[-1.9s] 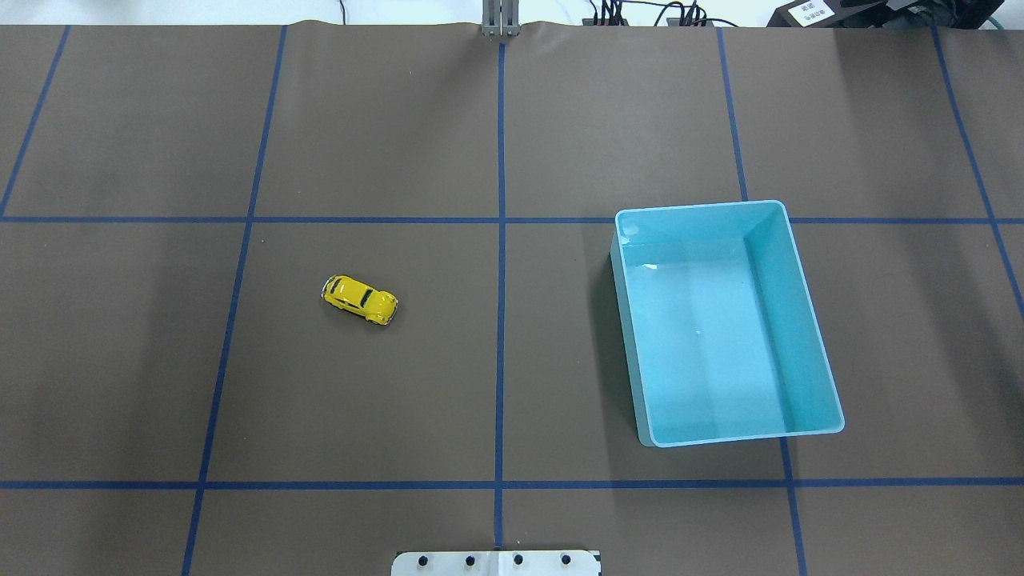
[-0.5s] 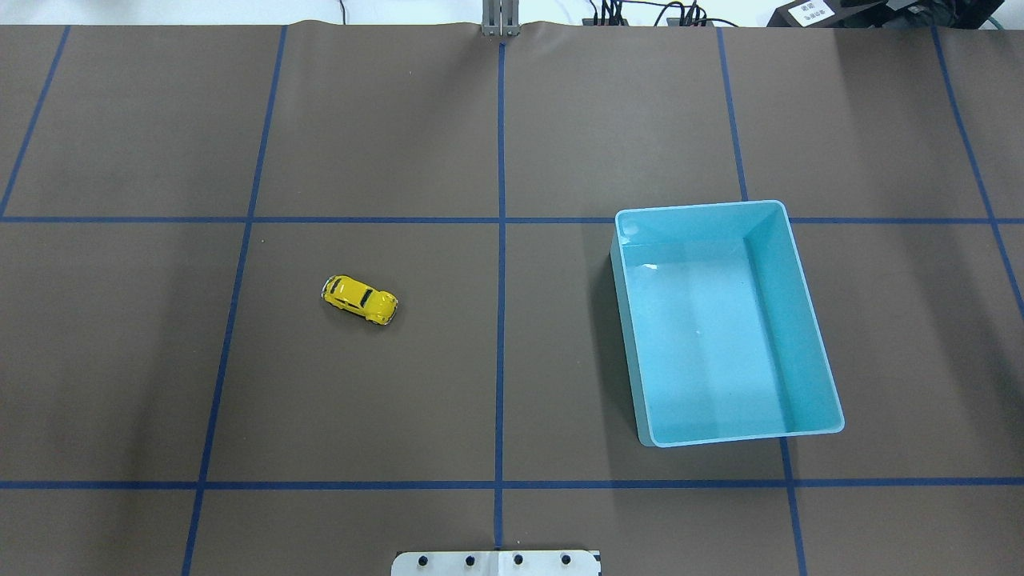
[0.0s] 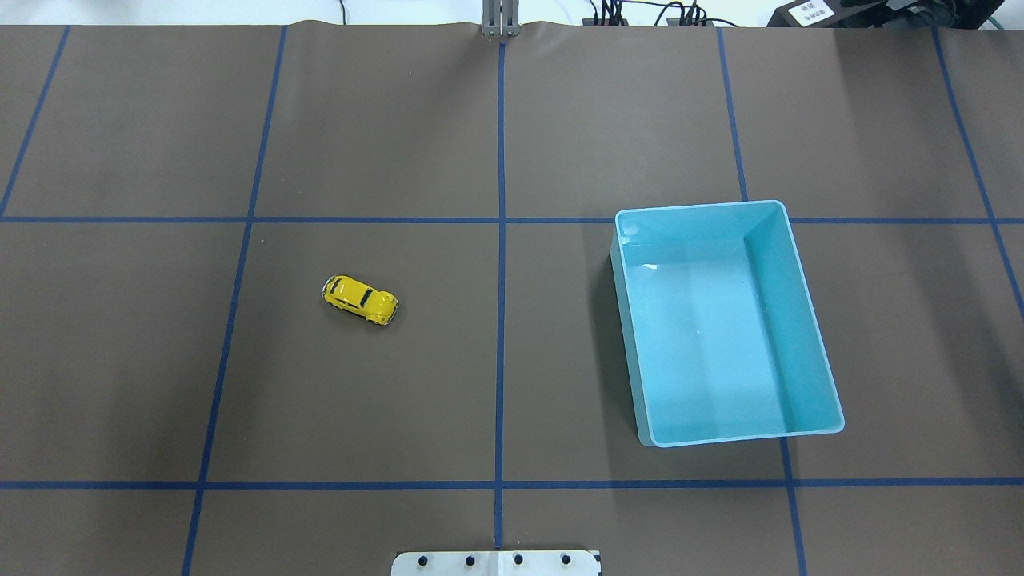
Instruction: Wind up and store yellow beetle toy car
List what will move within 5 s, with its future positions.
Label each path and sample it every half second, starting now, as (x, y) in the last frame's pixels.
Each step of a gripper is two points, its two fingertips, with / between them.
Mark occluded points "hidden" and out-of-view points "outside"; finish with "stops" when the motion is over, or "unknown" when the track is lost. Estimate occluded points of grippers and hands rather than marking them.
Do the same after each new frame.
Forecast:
robot's left gripper: outside outside outside/(15, 217) (96, 211)/(143, 257) (258, 270)/(287, 331) (331, 274)/(332, 341) (351, 269)/(338, 331) (354, 252)/(342, 311) (364, 246)/(352, 304) (374, 247)/(362, 303) (378, 259)/(364, 315)

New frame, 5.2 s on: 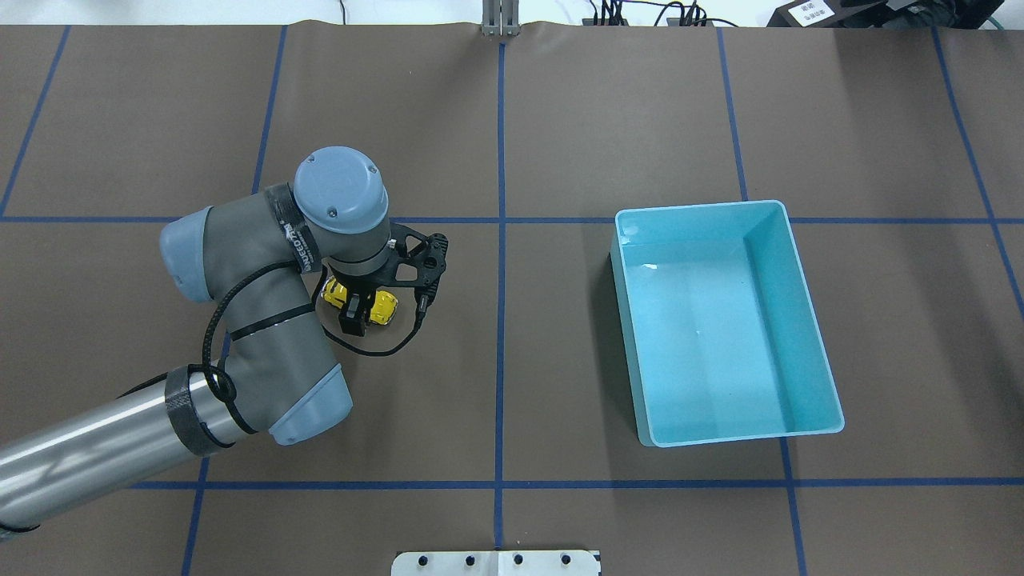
robot's left gripper: (379, 265)/(364, 320) (384, 280)/(367, 334) (387, 283)/(370, 336) (386, 281)/(366, 333) (384, 280)/(365, 331) (378, 289)/(366, 317) (375, 272)/(364, 300) (371, 261)/(363, 291) (372, 263)/(367, 294) (373, 266)/(370, 296) (383, 274)/(381, 304)

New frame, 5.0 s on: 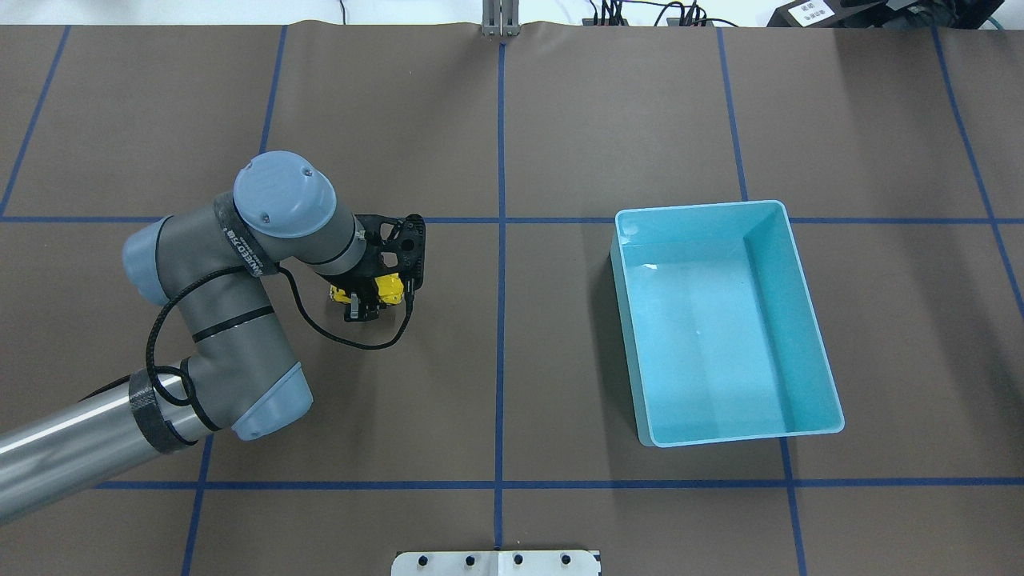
yellow beetle toy car: (366, 290) (376, 291) (376, 289) (374, 289) (373, 293) (372, 296) (368, 298) (365, 299) (364, 300) (359, 302) (344, 306)
robot's left gripper: (382, 273)/(380, 304) (390, 275)/(389, 305) (391, 271)/(390, 301) (391, 274)/(389, 304) (393, 275)/(392, 305) (387, 279)/(386, 310) (383, 282)/(382, 312) (382, 283)/(381, 313) (381, 283)/(380, 313) (374, 287)/(373, 316) (361, 291)/(359, 321)

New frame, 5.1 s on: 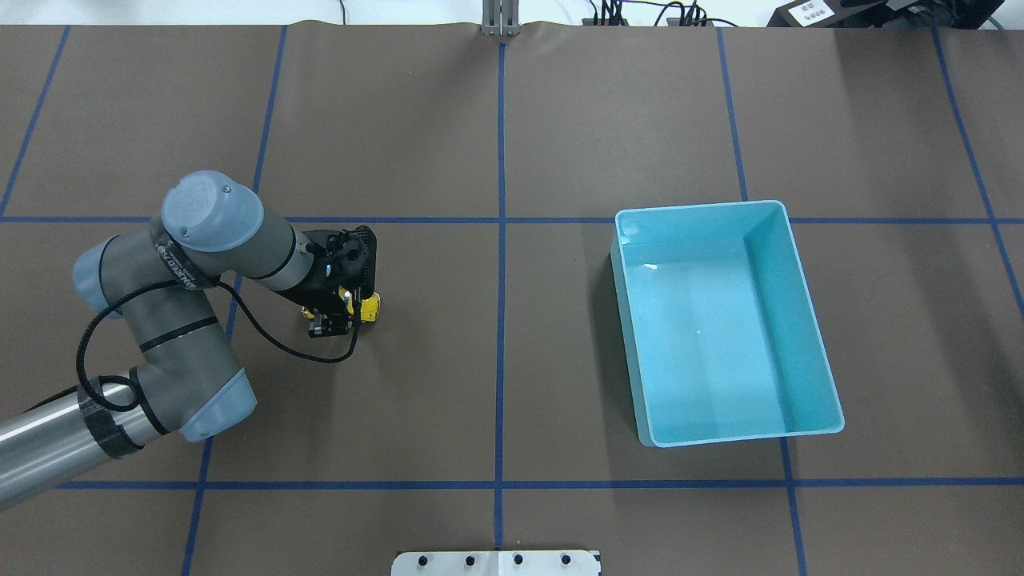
yellow beetle toy car: (341, 307) (323, 312) (305, 316) (286, 319) (264, 320) (317, 322) (482, 332) (571, 339) stops
robot's left gripper: (358, 292)/(356, 322) (341, 299)/(338, 329) (322, 303)/(320, 333) (304, 304)/(302, 334) (282, 306)/(279, 336) (253, 294)/(247, 350) (240, 288)/(233, 344) (198, 272)/(195, 328) (136, 244)/(138, 298) (82, 217)/(103, 260) (21, 200)/(57, 230)
robot's right gripper: outside outside outside outside outside outside outside outside outside outside (1000, 184)/outside

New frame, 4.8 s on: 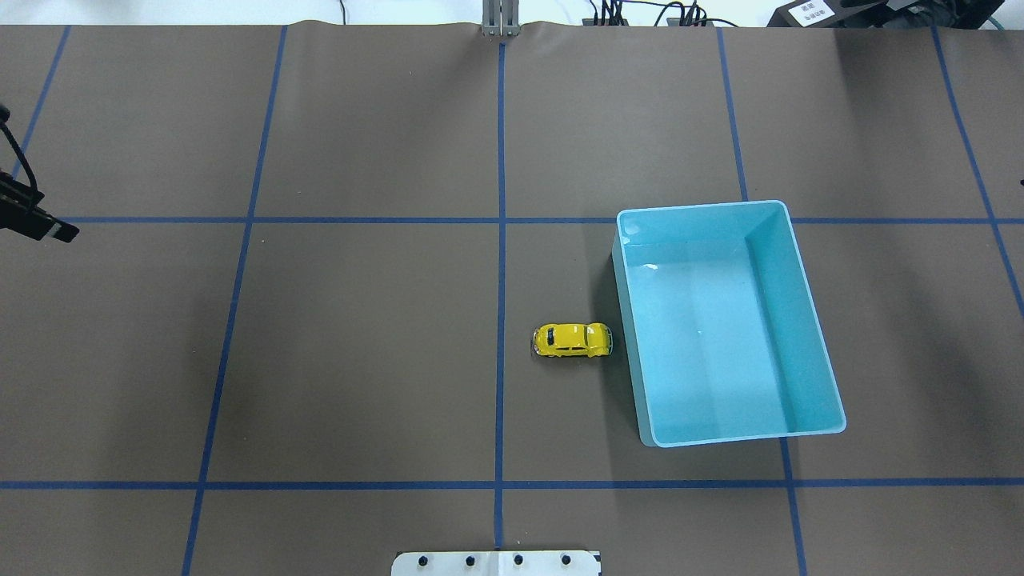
robot's left gripper: (43, 205)/(75, 239) outside/(19, 220) outside outside outside outside outside outside outside outside outside
robot's right gripper: outside (930, 162)/(981, 109) (787, 180)/(824, 125) (664, 249)/(681, 190) (577, 296)/(587, 237) (575, 350)/(578, 290) (577, 375)/(578, 315) (579, 374)/(577, 316) (577, 369)/(575, 310) (579, 373)/(577, 316) (578, 378)/(576, 327)

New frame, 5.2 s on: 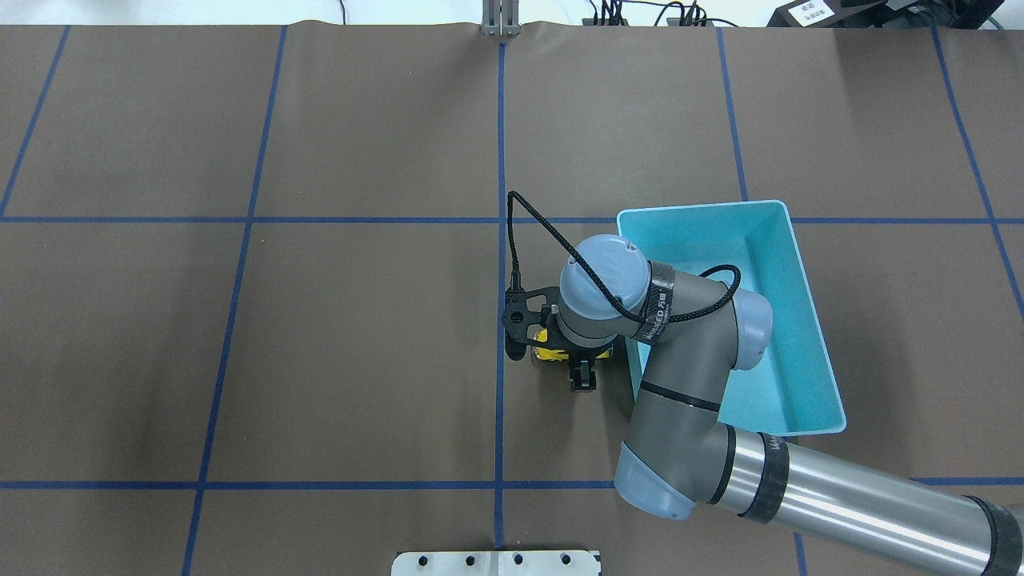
yellow beetle toy car: (573, 342) (571, 338) (599, 298) (659, 278) (696, 290) (717, 311) (710, 332) (709, 338) (705, 341) stops
robot's right gripper: (578, 377)/(575, 332) (576, 358)/(575, 328) (592, 311)/(594, 279) (688, 299)/(686, 267) (730, 313)/(723, 283) (723, 330)/(715, 302) (716, 349)/(708, 321) (713, 354)/(705, 327) (717, 362)/(704, 320) (720, 355)/(704, 297) (793, 286)/(786, 223)

